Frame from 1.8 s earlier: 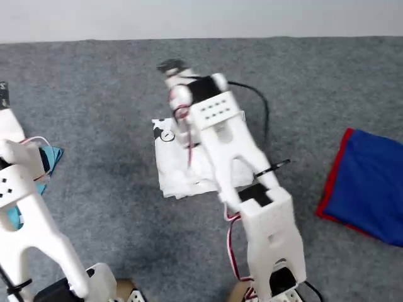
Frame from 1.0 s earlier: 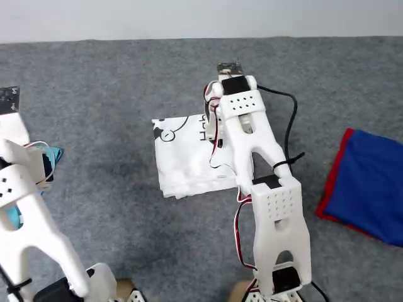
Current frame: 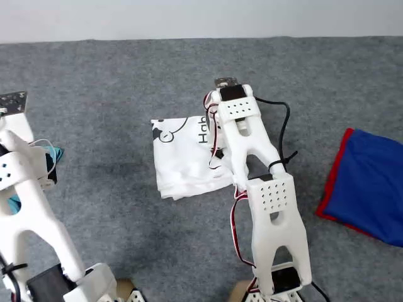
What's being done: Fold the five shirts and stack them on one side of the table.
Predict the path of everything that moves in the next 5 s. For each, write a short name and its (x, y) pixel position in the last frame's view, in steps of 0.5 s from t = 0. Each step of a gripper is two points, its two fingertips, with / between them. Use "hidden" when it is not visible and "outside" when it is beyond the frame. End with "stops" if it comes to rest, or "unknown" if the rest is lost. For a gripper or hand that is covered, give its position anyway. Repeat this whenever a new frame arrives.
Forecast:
white printed shirt: (200, 155) (227, 143) (234, 139) (240, 135) (240, 135) (240, 135) (241, 134) (243, 133) (257, 135) (280, 140) (324, 146)
right gripper: (220, 157)/(232, 154) (251, 137)/(264, 131) (260, 122)/(274, 117) (269, 108)/(283, 103) (259, 93)/(276, 103) (236, 125)/(253, 135) (239, 129)/(251, 136) (241, 133)/(249, 138) (257, 134)/(263, 137) (281, 134)/(288, 136) (327, 139)/(334, 142)

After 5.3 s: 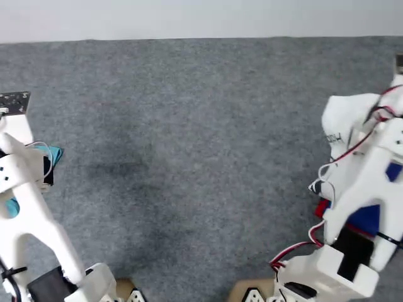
white printed shirt: (359, 150) (365, 164) (372, 177) (377, 179) (377, 180) (377, 181) (379, 184) (381, 187) (381, 186) stops
right gripper: (364, 145)/(371, 148) (373, 162)/(380, 165) (383, 177)/(390, 180) (394, 183)/(401, 187) (391, 181)/(402, 187) (388, 179)/(402, 187) (394, 183)/(402, 194) (401, 190)/(402, 202) (402, 185)/(402, 198) (402, 177)/(402, 190) (402, 179)/(402, 191)

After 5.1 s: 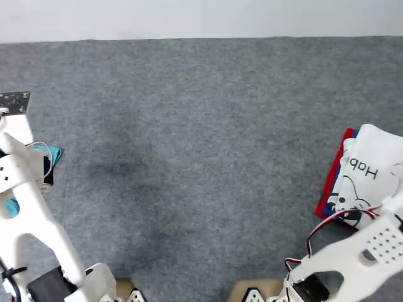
dark olive printed shirt: hidden hidden hidden hidden hidden hidden hidden (5, 143) (5, 143) (5, 143) (13, 145)
right gripper: (402, 179)/(402, 192) outside (402, 199)/(402, 211) (384, 186)/(392, 193) (366, 173)/(381, 175) (346, 167)/(366, 167) (326, 171)/(344, 172) (306, 176)/(323, 177) (305, 182)/(322, 183) (303, 188)/(320, 189) (303, 192)/(320, 193)

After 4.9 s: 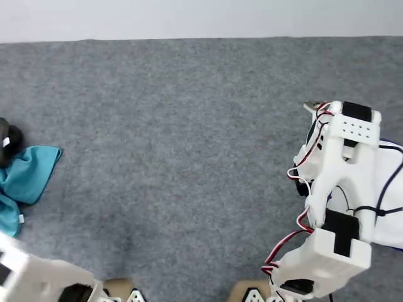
dark olive printed shirt: (5, 143) (46, 150) (86, 156) (106, 161) (96, 165) (91, 167) (91, 167) (91, 167) (90, 147) (91, 128) (103, 112)
left gripper: outside outside outside (97, 133)/(104, 133) (52, 177)/(58, 175) (35, 195)/(41, 192) (36, 196)/(42, 193) (37, 196)/(43, 194) (17, 157)/(24, 155) (2, 118)/(8, 116) (0, 79)/(7, 77)
right gripper: (302, 193)/(319, 194) (304, 192)/(321, 192) (305, 192)/(323, 190) (284, 187)/(301, 182) (228, 175)/(246, 167) (192, 170)/(208, 160) (169, 171)/(183, 160) (151, 171)/(162, 160) (164, 132)/(171, 125) (179, 93)/(184, 89) (204, 51)/(211, 47)

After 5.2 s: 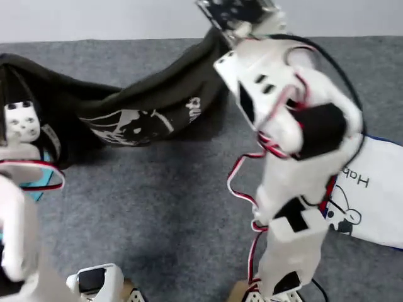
dark olive printed shirt: (108, 106) (139, 120) (154, 129) (160, 174) (158, 191) (159, 197) (161, 203) (159, 192) (170, 187) (172, 159) (174, 131)
left gripper: (0, 64)/(6, 62) (0, 63)/(0, 60) (0, 91)/(0, 88) (0, 135)/(0, 133) (0, 145)/(0, 142) (0, 154)/(0, 150) (0, 162)/(0, 159) (45, 115)/(55, 115) (86, 118)/(93, 120) (89, 82)/(96, 84) (93, 46)/(99, 48)
right gripper: (215, 34)/(222, 30) (292, 24)/(301, 19) (343, 44)/(361, 38) (351, 91)/(368, 86) (340, 127)/(357, 123) (340, 143)/(356, 139) (340, 159)/(356, 155) (283, 135)/(290, 131) (261, 123)/(266, 119) (264, 87)/(270, 83) (268, 51)/(274, 48)

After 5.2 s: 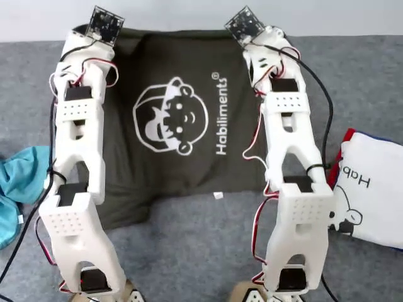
dark olive printed shirt: (175, 120) (173, 135) (170, 151) (169, 158) (168, 163) stops
left gripper: (94, 32)/(101, 33) (99, 78)/(106, 80) (105, 123)/(111, 126) (100, 134)/(107, 137) (98, 165)/(105, 169) (89, 183)/(103, 191) (78, 169)/(99, 178) (80, 153)/(104, 160) (92, 148)/(115, 154) (88, 139)/(108, 145) (83, 137)/(103, 143)
right gripper: (269, 37)/(275, 33) (261, 73)/(267, 69) (253, 108)/(258, 104) (254, 128)/(259, 124) (253, 146)/(260, 141) (252, 152)/(263, 145) (250, 144)/(265, 134) (246, 133)/(263, 122) (241, 134)/(257, 124) (248, 131)/(265, 122) (263, 123)/(280, 116)

